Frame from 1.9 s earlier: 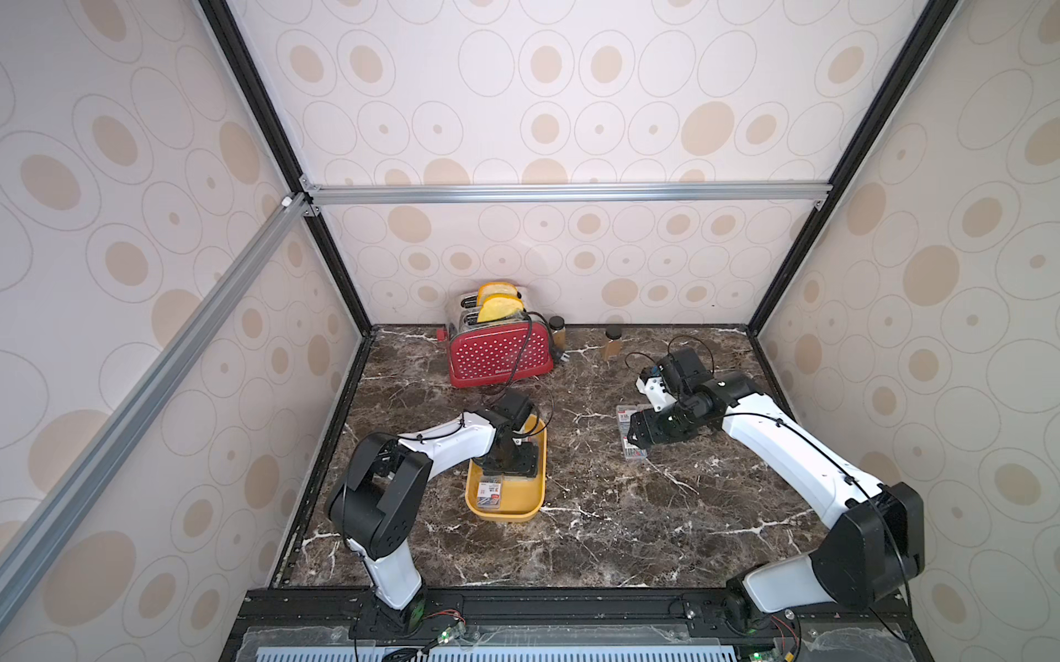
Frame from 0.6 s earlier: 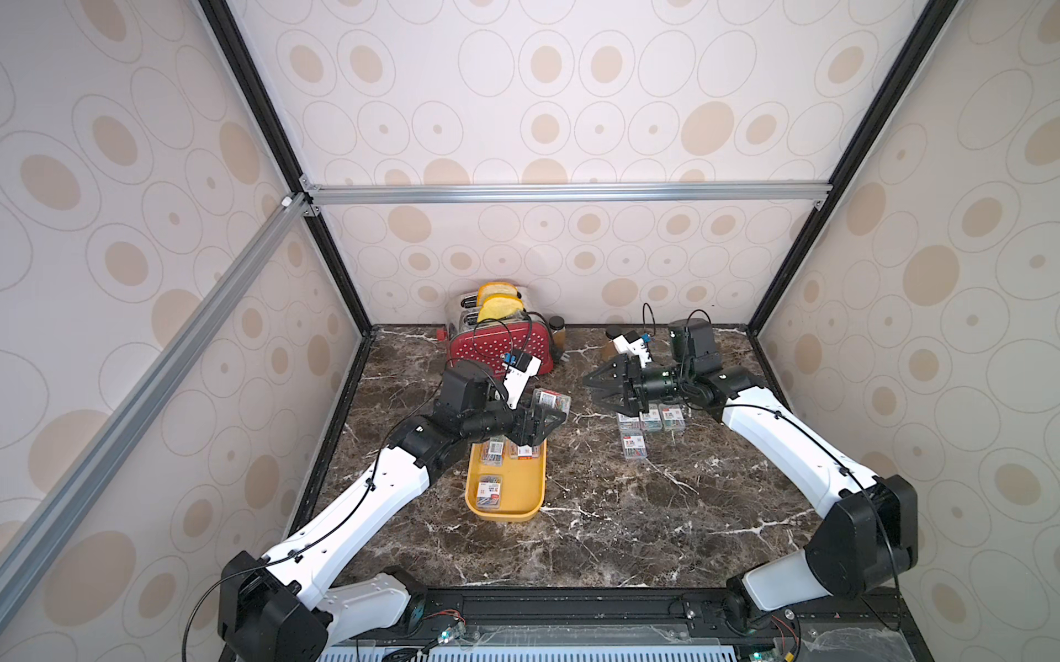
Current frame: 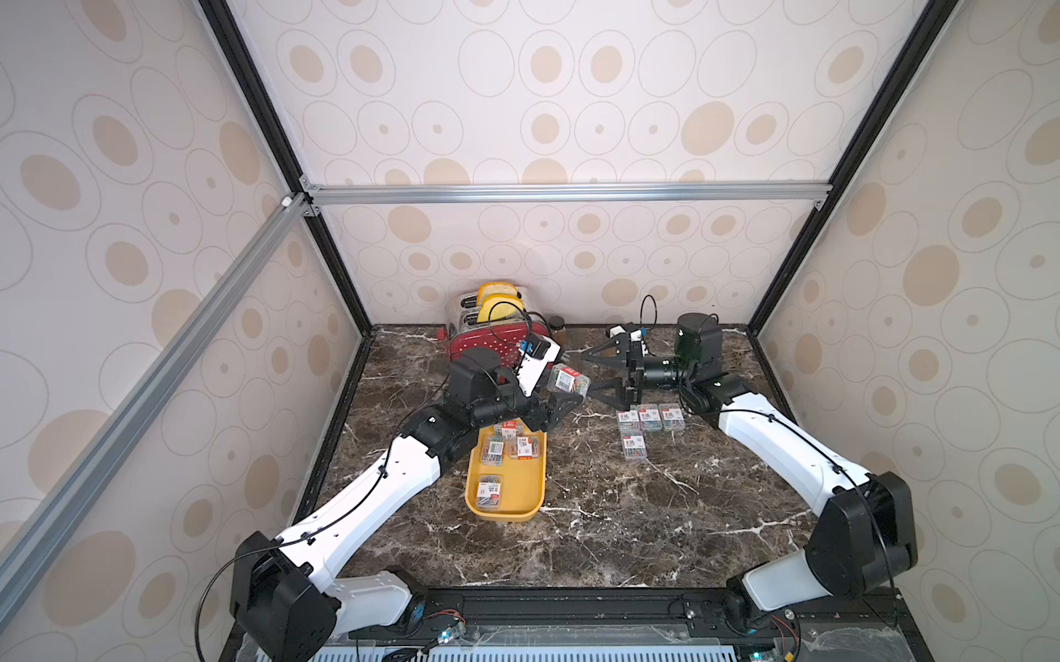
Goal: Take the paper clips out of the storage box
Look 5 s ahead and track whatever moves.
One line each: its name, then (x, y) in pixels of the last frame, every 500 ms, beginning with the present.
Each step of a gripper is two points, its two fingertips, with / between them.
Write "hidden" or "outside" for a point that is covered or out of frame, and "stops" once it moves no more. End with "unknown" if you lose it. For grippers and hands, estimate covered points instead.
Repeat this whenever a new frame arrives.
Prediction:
clear paper clip box: (568, 382) (578, 374) (589, 382) (599, 389) (609, 397) (615, 422) (613, 415) (613, 415) (613, 414) (613, 414) (618, 430)
left gripper: (581, 399)/(558, 379) (588, 392)/(568, 372) (583, 389)/(569, 372) (578, 387)/(569, 371) (573, 384)/(570, 371) (576, 400)/(575, 377) (592, 421)/(597, 392) (601, 422)/(606, 398) (606, 419)/(611, 403) (607, 419)/(612, 406) (612, 423)/(615, 415)
right gripper: (588, 392)/(581, 357) (588, 391)/(578, 356) (593, 395)/(587, 369) (598, 399)/(596, 381) (603, 404)/(605, 394) (606, 431)/(610, 419) (605, 430)/(613, 415) (605, 429)/(613, 415) (603, 426)/(613, 414) (602, 428)/(613, 414) (621, 431)/(617, 418)

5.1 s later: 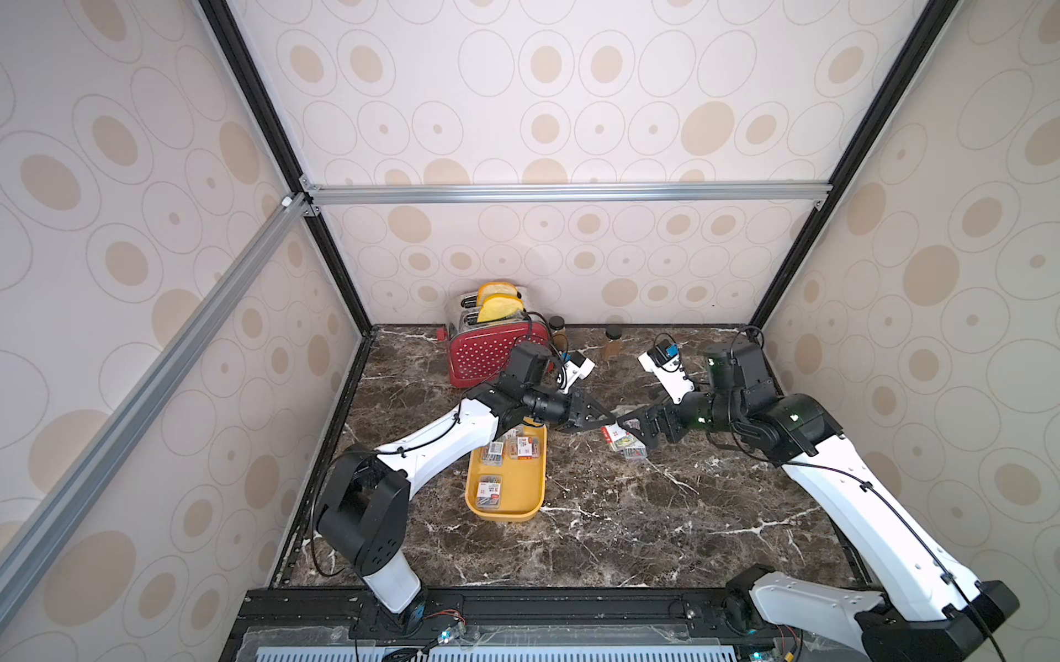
clear paper clip box: (619, 434) (615, 432) (611, 408) (612, 379) (612, 374) (612, 385) (609, 398) (606, 414) (602, 423) stops
left gripper: (613, 424)/(616, 417) (611, 424)/(614, 418) (602, 407)/(606, 397) (599, 382)/(605, 371) (595, 378)/(600, 367) (590, 387)/(593, 377) (588, 403)/(590, 394) (589, 424)/(590, 415) stops
right gripper: (626, 432)/(618, 419) (623, 442)/(619, 434) (630, 424)/(630, 415) (631, 394)/(631, 381) (627, 385)/(627, 372) (620, 389)/(619, 381) (615, 400)/(613, 393) (611, 414)/(608, 408) (607, 422)/(604, 415) stops

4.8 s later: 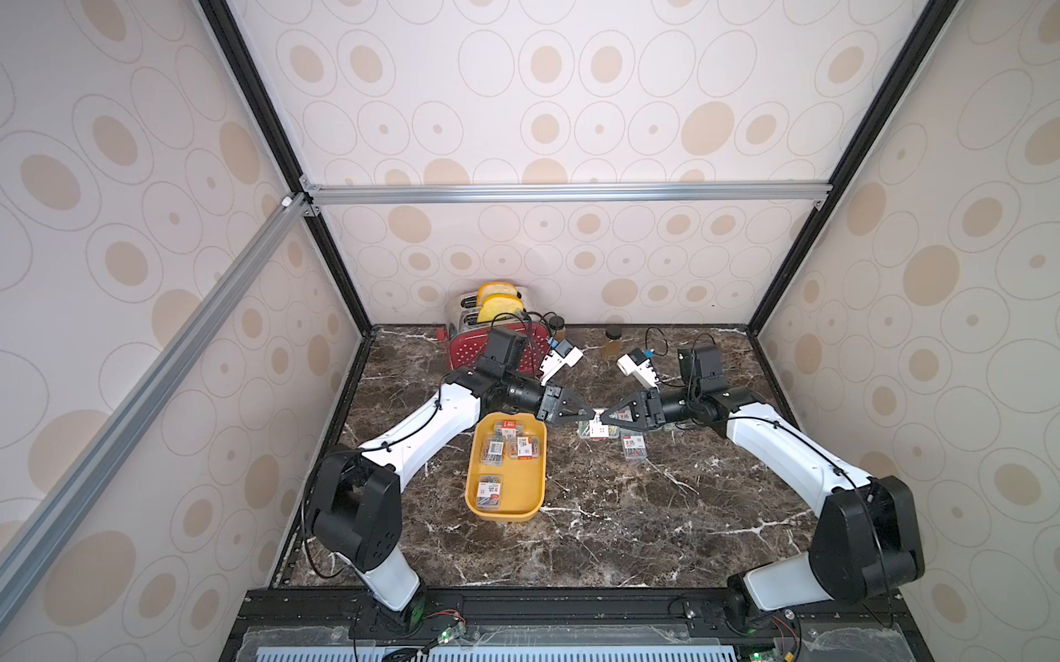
clear paper clip box: (598, 425) (598, 424) (600, 422) (595, 404) (600, 397) (603, 397) (600, 396) (600, 396) (600, 396) (608, 397) (637, 414)
left gripper: (591, 419)/(593, 412) (591, 417)/(593, 410) (591, 417)/(595, 412) (591, 403)/(593, 397) (597, 397)/(600, 390) (599, 397)/(603, 390) (596, 397)/(599, 391) (595, 396)/(599, 390) (596, 396)/(600, 389) (597, 398)/(600, 391) (588, 410)/(593, 400)
right gripper: (603, 422)/(600, 415) (608, 419)/(605, 407) (614, 409)/(609, 396) (631, 412)/(619, 387) (630, 407)/(622, 372) (620, 404)/(612, 373) (613, 401)/(604, 375) (610, 401)/(602, 376) (609, 402)/(601, 376) (615, 398)/(607, 377) (638, 406)/(630, 396)

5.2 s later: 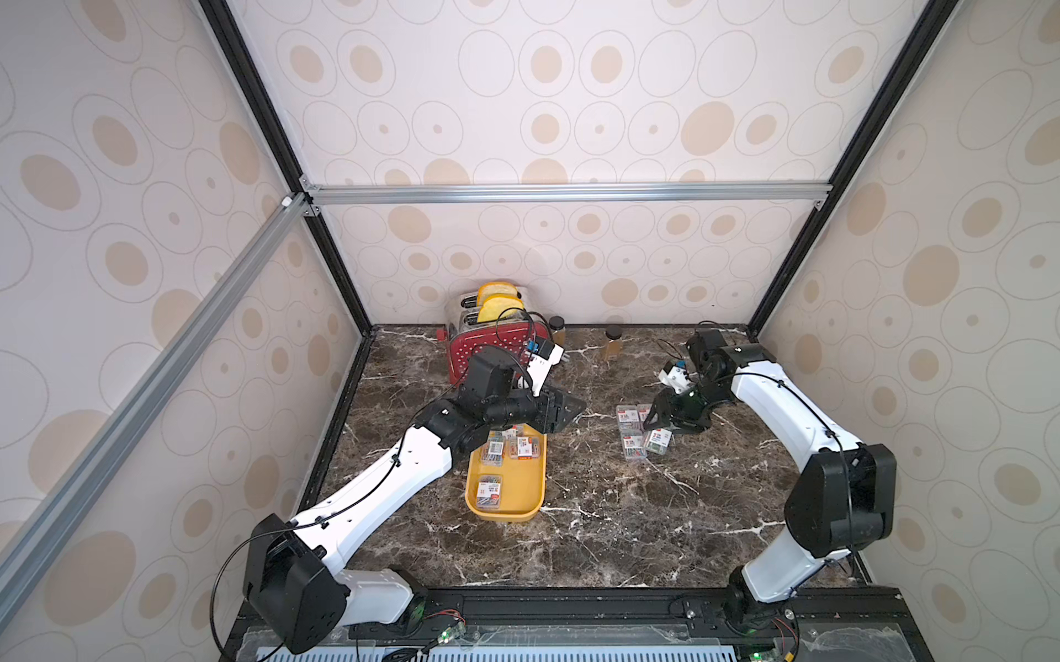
clear paper clip box: (659, 440) (675, 458) (671, 458) (666, 454) (664, 452) (664, 450) stops
right gripper: (656, 434)/(646, 424) (678, 450)/(666, 447) (675, 450)/(661, 445) (668, 444)/(655, 441) (667, 442)/(656, 437) (667, 455)/(667, 440) (663, 454)/(667, 439) (663, 451)/(667, 438) (673, 445)/(675, 433) stops

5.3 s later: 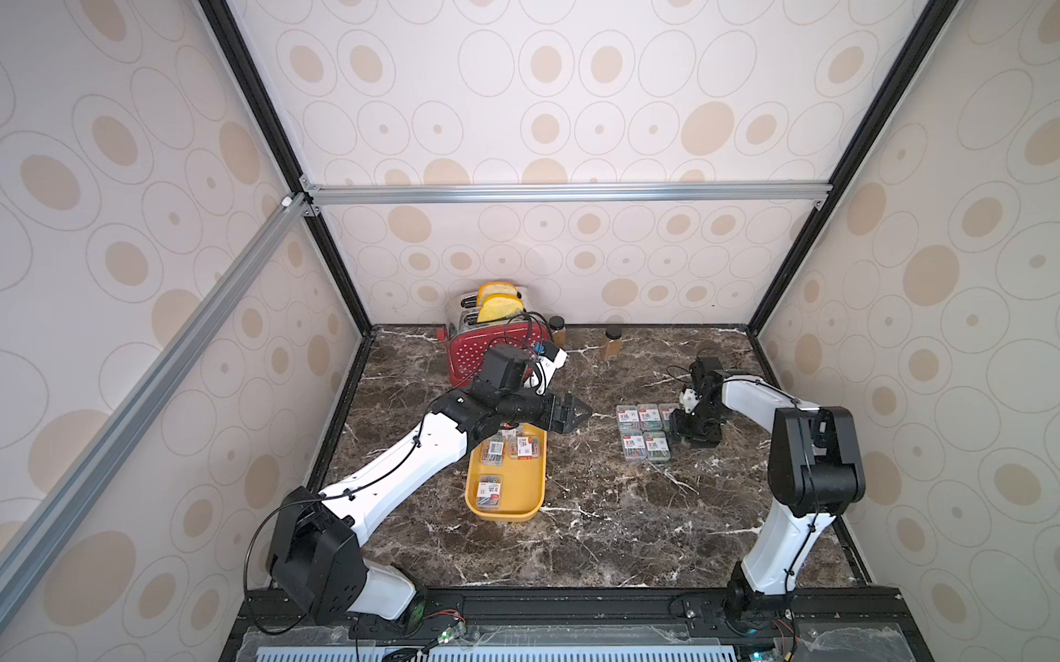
clear paper clip box: (508, 430) (508, 430) hidden hidden hidden hidden hidden (538, 415) (555, 415) stops
left gripper: (590, 415)/(593, 409) (583, 421)/(586, 412) (557, 442)/(561, 428) (536, 449)/(539, 433) (523, 442)/(523, 425) (515, 439)/(517, 424) (518, 426)/(520, 415) (538, 415)/(540, 403) (558, 413)/(561, 404) stops
right gripper: (669, 442)/(671, 429) (672, 439)/(673, 426) (674, 427)/(674, 415) (672, 422)/(673, 411) (669, 425)/(671, 414) (667, 425)/(668, 413) (660, 421)/(661, 410) (632, 426)/(627, 416) (595, 432)/(587, 422) (576, 428)/(568, 419) (572, 423)/(565, 415)

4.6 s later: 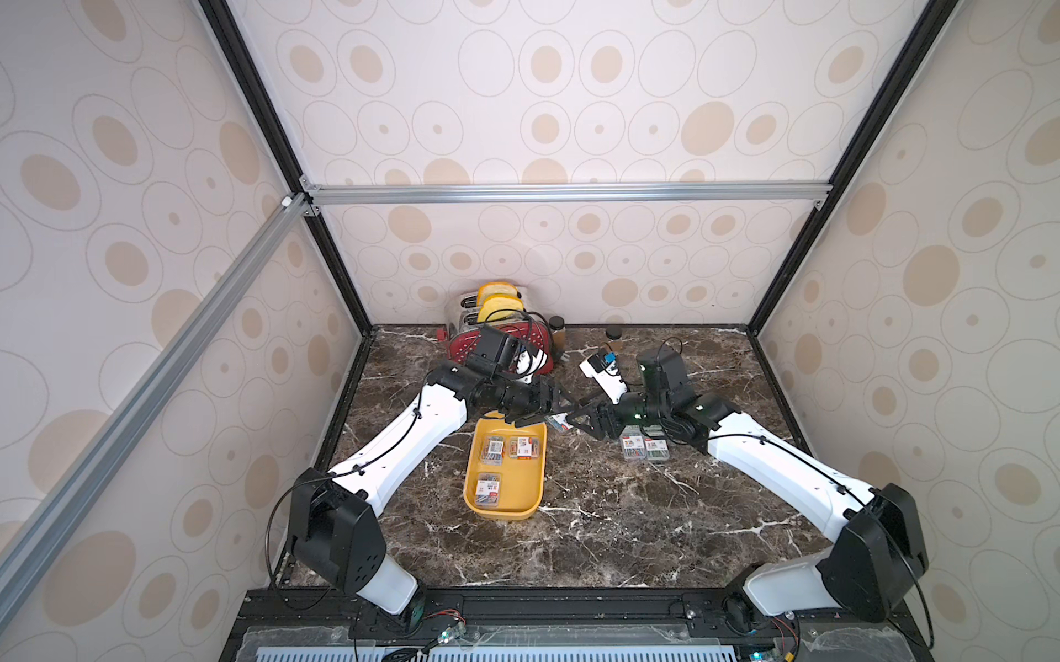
clear paper clip box: (560, 419) (561, 415) (576, 393) (590, 371) (596, 355) (593, 356) (593, 374) (585, 396) (580, 431) (578, 440) (578, 441)
left gripper: (561, 415)/(565, 405) (560, 412)/(563, 402) (564, 392)/(567, 382) (569, 371)/(571, 363) (577, 359)/(580, 352) (587, 362)/(590, 356) (585, 379)/(588, 372) (578, 400)/(581, 393) (573, 431)/(577, 425) (573, 440)/(578, 434) (574, 442)/(579, 435)
right gripper: (573, 427)/(565, 419) (571, 422)/(565, 414) (584, 401)/(578, 393) (597, 380)/(590, 372) (603, 366)/(597, 358) (601, 367)/(595, 359) (597, 385)/(590, 377) (603, 405)/(601, 394) (606, 438)/(601, 428) (587, 458)/(593, 443) (578, 458)/(586, 441)

